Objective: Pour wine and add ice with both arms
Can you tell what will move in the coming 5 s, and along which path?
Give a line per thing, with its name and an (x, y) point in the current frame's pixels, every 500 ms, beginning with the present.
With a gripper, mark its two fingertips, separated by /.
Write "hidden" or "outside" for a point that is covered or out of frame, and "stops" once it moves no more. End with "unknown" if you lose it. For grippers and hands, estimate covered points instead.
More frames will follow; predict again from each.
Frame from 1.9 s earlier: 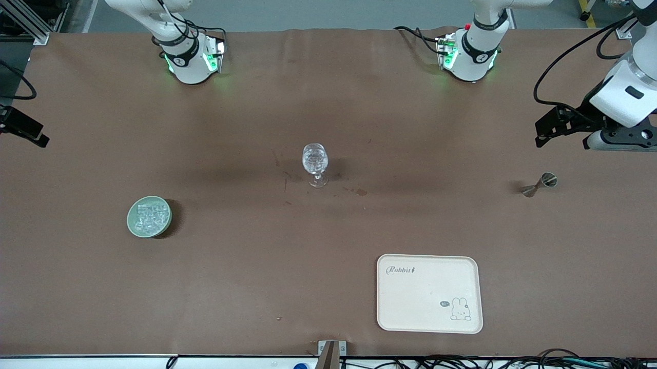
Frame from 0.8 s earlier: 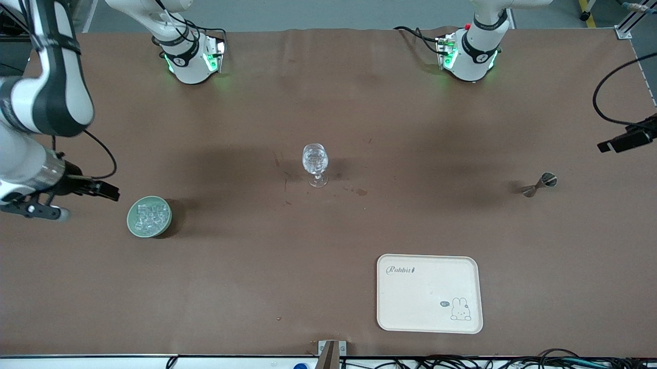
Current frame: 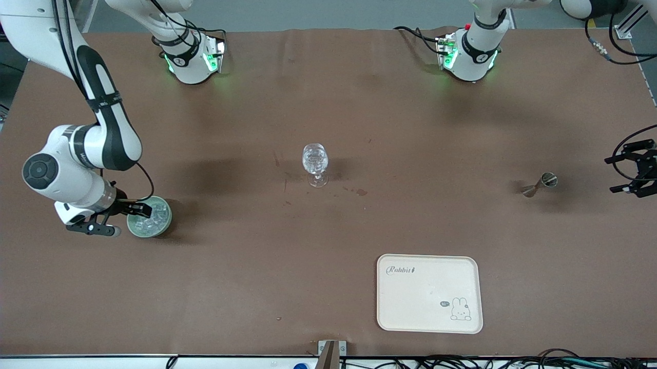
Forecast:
steel jigger: (540, 184) (540, 184) (540, 184) (540, 184) (540, 184) (540, 184) (540, 183) (541, 180) (541, 177) (521, 170) (501, 162)
clear ice cube: (157, 215) (157, 215) (157, 215) (156, 215) (154, 216) (151, 217) (130, 214) (99, 208) (68, 201) (51, 175) (33, 149)
robot's left gripper: (611, 189)/(606, 163) (582, 199)/(574, 173) (557, 196)/(548, 171) (543, 197)/(534, 175) (537, 195)/(530, 178) (536, 194)/(530, 180) (537, 193)/(532, 182) (534, 190)/(532, 184) (537, 183)/(535, 177) (525, 175)/(524, 168) (500, 168)/(500, 161)
robot's right gripper: (126, 211)/(147, 214) (137, 214)/(155, 216) (143, 215)/(158, 216) (145, 215)/(157, 216) (143, 212)/(155, 213) (142, 213)/(155, 215) (121, 218)/(135, 220) (94, 219)/(109, 221) (65, 193)/(82, 195) (36, 147)/(54, 150) (26, 134)/(45, 137)

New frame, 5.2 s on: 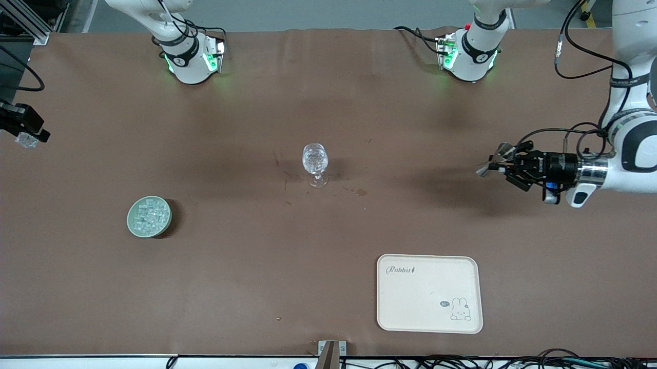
steel jigger: (495, 160) (444, 153) (393, 146) (358, 148) (338, 157) (331, 162) (333, 164) (335, 166) stops
robot's left gripper: (489, 166)/(489, 159) (444, 155)/(446, 148) (384, 152)/(386, 146) (358, 157)/(360, 150) (343, 169)/(345, 163) (336, 172)/(338, 166) (334, 171)/(336, 165) (333, 170)/(335, 165) (336, 168)/(339, 163) stops

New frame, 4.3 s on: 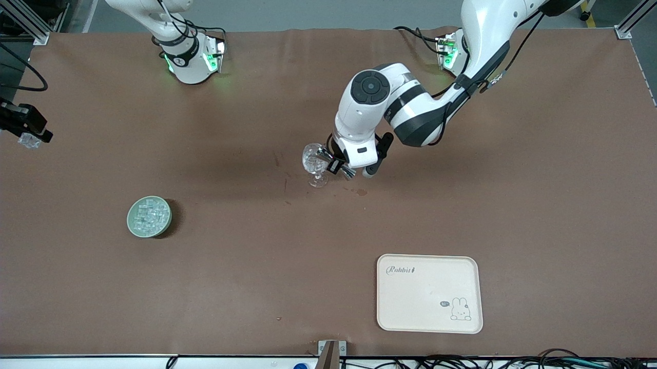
steel jigger: (338, 165) (340, 165) (342, 166) (347, 169) (358, 178) (404, 224) (428, 256) (431, 274) (434, 283) (440, 289) (440, 290)
clear ice cube: (30, 140) (30, 140) (40, 140) (68, 140) (108, 140) (209, 144) (276, 151) (308, 160) (320, 163) stops
robot's left gripper: (335, 167)/(338, 162) (338, 169)/(341, 163) (338, 167)/(341, 161) (332, 163)/(335, 157) (365, 187)/(367, 180) (409, 229)/(409, 221) (433, 272)/(430, 264) (432, 287)/(429, 280) (432, 292)/(428, 285) (447, 296)/(435, 274) (459, 284)/(449, 255)
robot's right gripper: (29, 135)/(48, 137) (29, 135)/(48, 137) (29, 135)/(48, 137) (34, 135)/(53, 137) (112, 133)/(130, 138) (228, 134)/(243, 140) (285, 143)/(298, 150) (299, 148)/(312, 154) (304, 147)/(317, 153) stops

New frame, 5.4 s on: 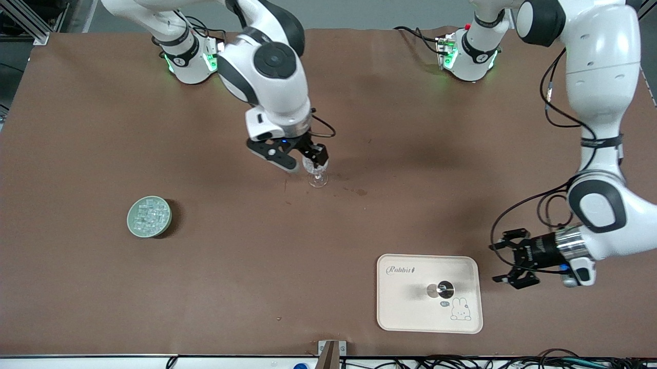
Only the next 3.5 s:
robot's left gripper: (493, 279)/(489, 250) (544, 287)/(537, 255) (545, 233)/(572, 221) (527, 170)/(568, 171) (519, 142)/(560, 144) (519, 153)/(560, 156) stops
robot's right gripper: (287, 149)/(315, 163) (176, 149)/(211, 165) (60, 154)/(102, 168) outside/(43, 154) outside/(41, 150) (6, 139)/(49, 146) stops

